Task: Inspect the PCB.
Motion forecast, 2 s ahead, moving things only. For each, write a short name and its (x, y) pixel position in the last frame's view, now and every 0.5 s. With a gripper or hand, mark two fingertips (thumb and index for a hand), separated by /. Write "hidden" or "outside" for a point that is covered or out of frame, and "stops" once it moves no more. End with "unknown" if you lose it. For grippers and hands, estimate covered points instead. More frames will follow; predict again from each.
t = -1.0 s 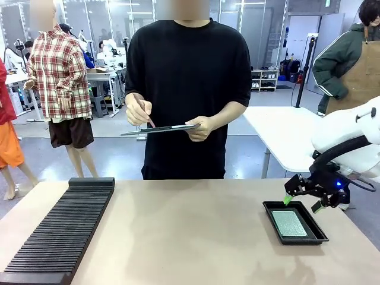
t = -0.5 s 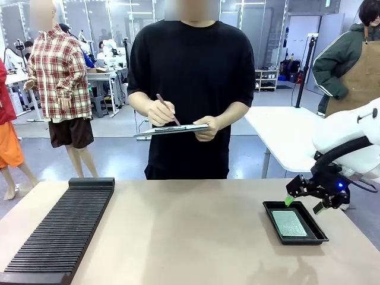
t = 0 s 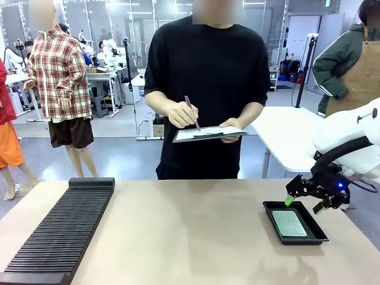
clipboard with white paper: (209, 134) (214, 137) (189, 135) (185, 135) (185, 137)
maroon pen: (192, 113) (182, 114) (159, 118) (158, 114) (161, 109)
hand on the left: (197, 115)/(195, 121) (188, 115)/(185, 119) (164, 117)/(165, 121) (163, 113)/(164, 117) (166, 107)/(167, 112)
hand on the right: (220, 125)/(221, 137) (223, 129)/(223, 141) (200, 124)/(203, 135) (199, 125)/(201, 136) (204, 128)/(205, 139)
robot's right gripper: (312, 212)/(286, 203) (315, 207)/(289, 194) (364, 156)/(352, 123) outside outside

